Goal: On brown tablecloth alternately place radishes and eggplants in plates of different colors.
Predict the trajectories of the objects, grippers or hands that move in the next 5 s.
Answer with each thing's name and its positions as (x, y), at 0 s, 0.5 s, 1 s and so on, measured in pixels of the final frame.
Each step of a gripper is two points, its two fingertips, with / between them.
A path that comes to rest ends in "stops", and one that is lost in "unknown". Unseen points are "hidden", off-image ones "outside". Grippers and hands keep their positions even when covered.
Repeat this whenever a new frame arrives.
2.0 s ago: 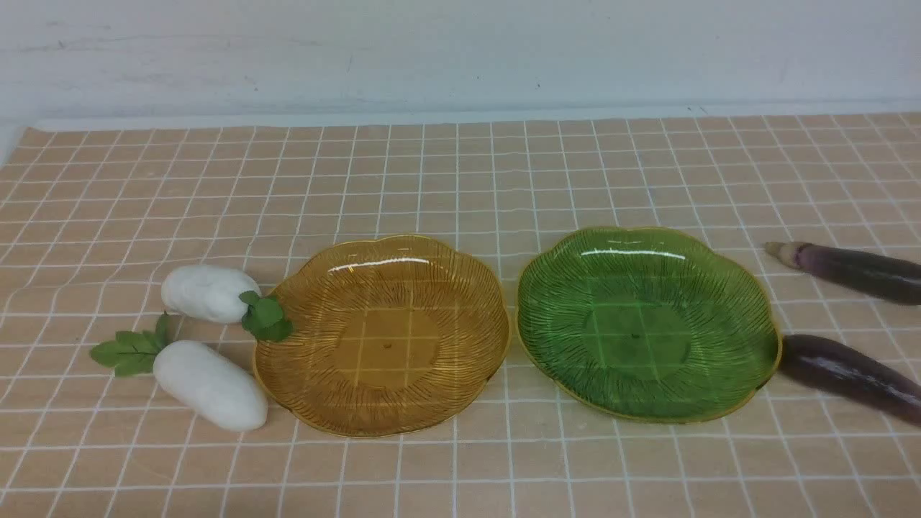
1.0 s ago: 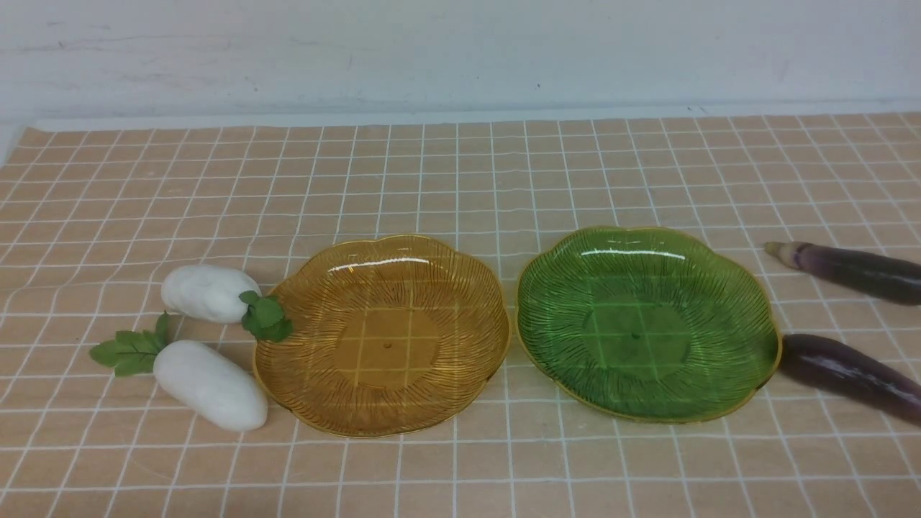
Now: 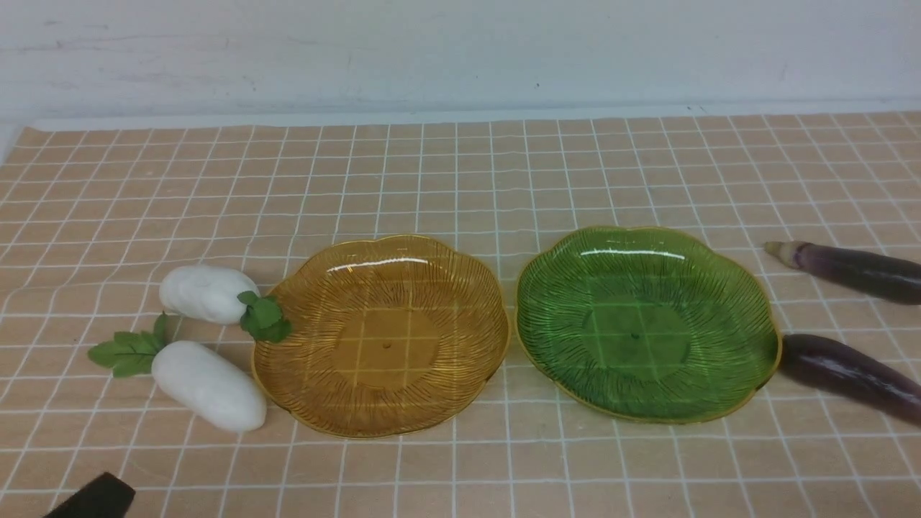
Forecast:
white radish with green leaves: (193, 378) (193, 378) (193, 378) (175, 379) (237, 361) (329, 337) (328, 341) stops
white radish with green leaves: (222, 299) (222, 299) (222, 299) (222, 299) (222, 299) (226, 296) (251, 282) (275, 268) (342, 298) (370, 334) (381, 348)
purple eggplant: (859, 380) (859, 380) (859, 380) (859, 380) (859, 380) (859, 380) (859, 380) (859, 380) (859, 380) (859, 380) (838, 313)
robot's left gripper: (116, 501)/(116, 501) (143, 463)/(155, 458) (125, 387)/(189, 354) (160, 395)/(207, 366) (246, 275)/(288, 263) (272, 280)/(339, 266) (151, 299)/(212, 265) (203, 299)/(239, 281) (364, 287)/(412, 282) (353, 301)/(413, 299) (361, 316)/(412, 312)
robot's right gripper: outside outside outside outside outside outside outside outside outside (845, 376)/(909, 351) (843, 405)/(886, 367)

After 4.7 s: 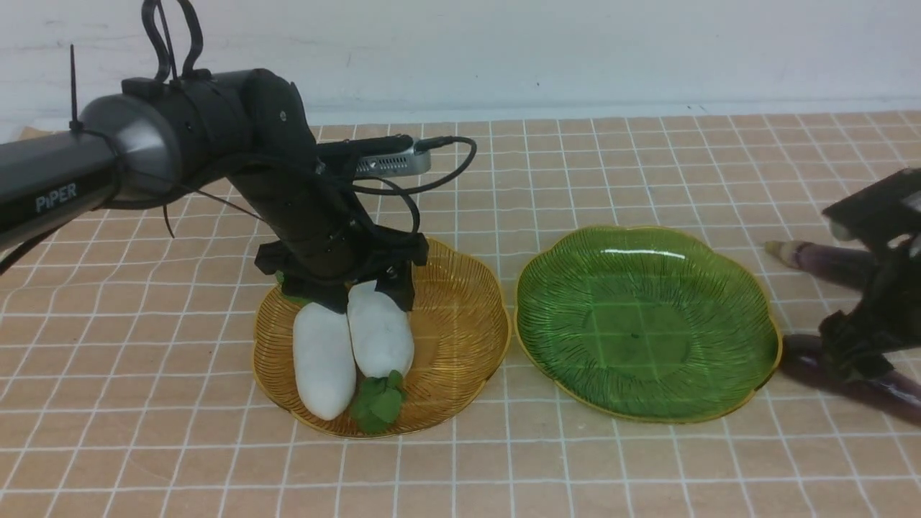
purple eggplant: (859, 380) (824, 268) (740, 249) (648, 323) (648, 326) (640, 329) (630, 331) (625, 333) stops
dark purple eggplant: (858, 272) (858, 272) (858, 272) (858, 272) (859, 271) (833, 239) (744, 242) (675, 318) stops
robot's left gripper: (355, 307)/(410, 305) (366, 315)/(417, 310) (372, 283)/(423, 279) (374, 284)/(420, 280) (375, 281)/(418, 278) (375, 280)/(418, 277) (371, 280)/(415, 278) (371, 282)/(414, 280) (370, 284)/(399, 285) (380, 284)/(380, 284) (361, 276)/(361, 276)
robot's right gripper: (830, 376)/(884, 344) (868, 388)/(895, 363) (685, 279)/(715, 271) (685, 298)/(746, 267) (837, 291)/(885, 253) (843, 274)/(873, 249) (665, 275)/(700, 271) (674, 296)/(738, 287) (847, 356)/(848, 356) outside outside

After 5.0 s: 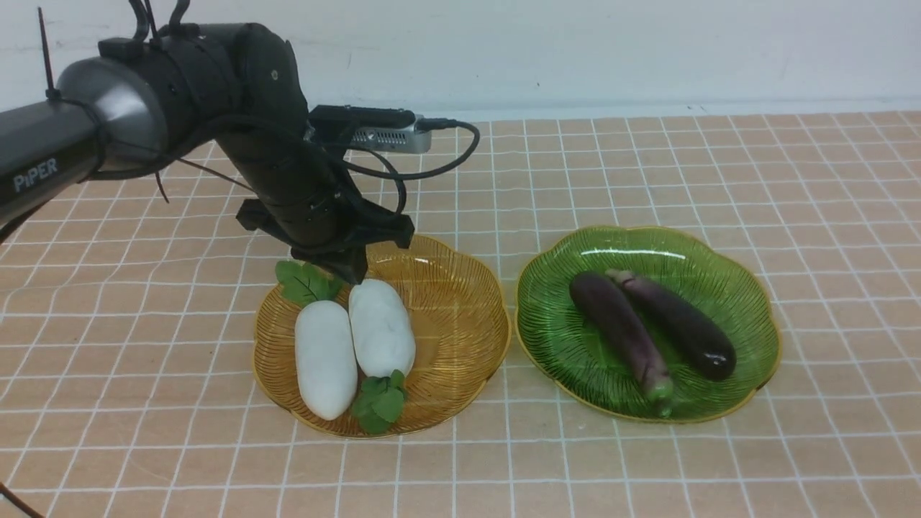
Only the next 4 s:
robot's left gripper: (360, 273)/(360, 273) (327, 227)/(327, 227) (225, 171)/(225, 171) (91, 333)/(91, 333) outside (3, 422)/(3, 422) (96, 515)/(96, 515) outside outside

